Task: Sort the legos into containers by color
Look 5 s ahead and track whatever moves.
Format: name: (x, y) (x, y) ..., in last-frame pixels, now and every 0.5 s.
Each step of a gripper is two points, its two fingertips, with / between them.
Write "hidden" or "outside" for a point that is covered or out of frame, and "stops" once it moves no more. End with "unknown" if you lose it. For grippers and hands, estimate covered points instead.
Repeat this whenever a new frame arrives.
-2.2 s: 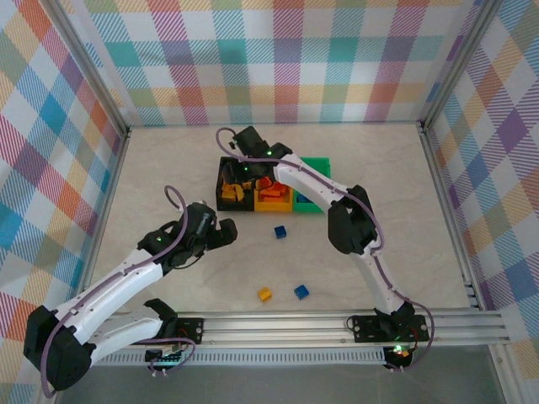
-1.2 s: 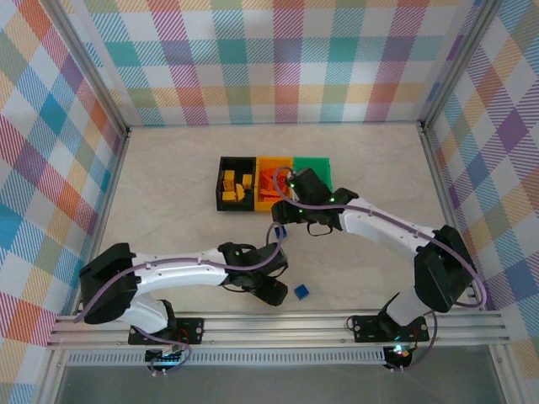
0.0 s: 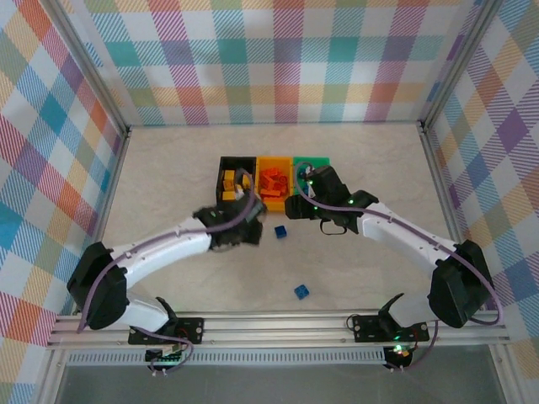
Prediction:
blue lego brick: (280, 231) (280, 231) (280, 231) (280, 231) hidden hidden (325, 214) (346, 239) (366, 263) (366, 263) (356, 278)
robot's left gripper: (247, 230)/(255, 232) (237, 172)/(245, 170) (231, 173)/(252, 167) (230, 181)/(258, 172) (212, 227)/(238, 215) (213, 229)/(239, 217) (221, 232)/(247, 222) (236, 235)/(263, 229) (239, 235)/(266, 230) (243, 239)/(269, 233) (244, 240)/(269, 234)
robot's right gripper: (290, 206)/(311, 204) (295, 212)/(316, 211) (295, 225)/(316, 223) (276, 227)/(296, 224) (270, 232)/(284, 228) (280, 208)/(291, 206) (298, 173)/(312, 173) (311, 193)/(333, 196) (344, 235)/(366, 245) (351, 247)/(373, 257) (351, 258)/(369, 266)

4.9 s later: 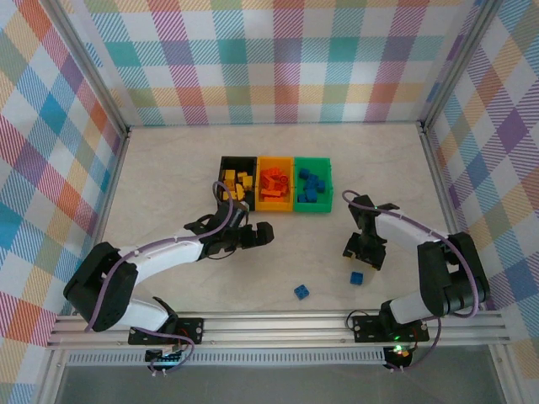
blue lego brick: (356, 278) (356, 280) (353, 278) (345, 267) (317, 208) (311, 186) (312, 183) (312, 182) (312, 180) (312, 180) hidden
robot's left gripper: (244, 240)/(269, 234) (244, 240)/(269, 234) (244, 244)/(270, 238) (245, 243)/(271, 237) (256, 237)/(282, 237) (263, 247)/(289, 253) (293, 272)/(311, 289) (295, 286)/(306, 301) (297, 287)/(301, 295) (289, 225)/(296, 229) (305, 171)/(315, 173)
robot's right gripper: (352, 258)/(370, 266) (345, 264)/(367, 273) (341, 276)/(359, 282) (342, 275)/(352, 277) (310, 195)/(320, 197) (297, 170)/(316, 175) (317, 194)/(337, 199) (327, 198)/(347, 205) (330, 198)/(349, 206) (333, 202)/(352, 210) (336, 204)/(355, 213)

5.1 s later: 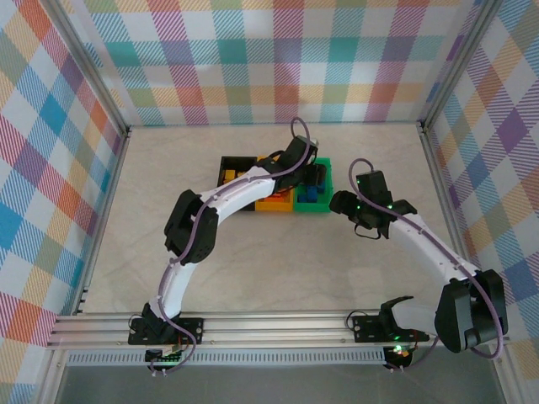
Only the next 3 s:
robot's left gripper: (304, 170)/(320, 173) (278, 172)/(307, 176) (167, 172)/(197, 162) (165, 207)/(193, 203) (165, 202)/(193, 197) stops
robot's right gripper: (336, 203)/(356, 213) (333, 199)/(359, 211) (343, 197)/(369, 211) (349, 193)/(374, 207) (370, 184)/(400, 194) (360, 193)/(389, 196) (359, 193)/(387, 195)

